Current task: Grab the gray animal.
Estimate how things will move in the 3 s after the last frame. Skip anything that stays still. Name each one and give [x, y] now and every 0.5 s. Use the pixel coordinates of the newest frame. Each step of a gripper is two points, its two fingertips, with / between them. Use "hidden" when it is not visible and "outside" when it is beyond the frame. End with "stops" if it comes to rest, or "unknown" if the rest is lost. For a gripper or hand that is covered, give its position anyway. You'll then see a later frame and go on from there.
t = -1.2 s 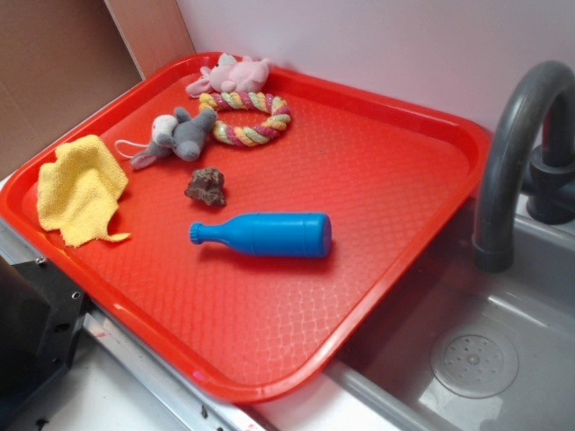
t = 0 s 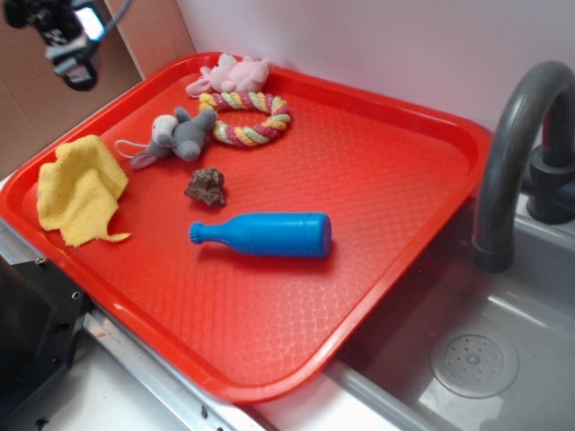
gray plush animal: [174, 137] [176, 137] [178, 137] [179, 137] [167, 125] [126, 86] [91, 26]
robot's right gripper: [104, 42]/[101, 78] [167, 82]/[150, 120] [192, 110]/[163, 145] [200, 137]/[177, 173] [193, 144]/[178, 172] [137, 87]/[140, 106] outside/[126, 3]

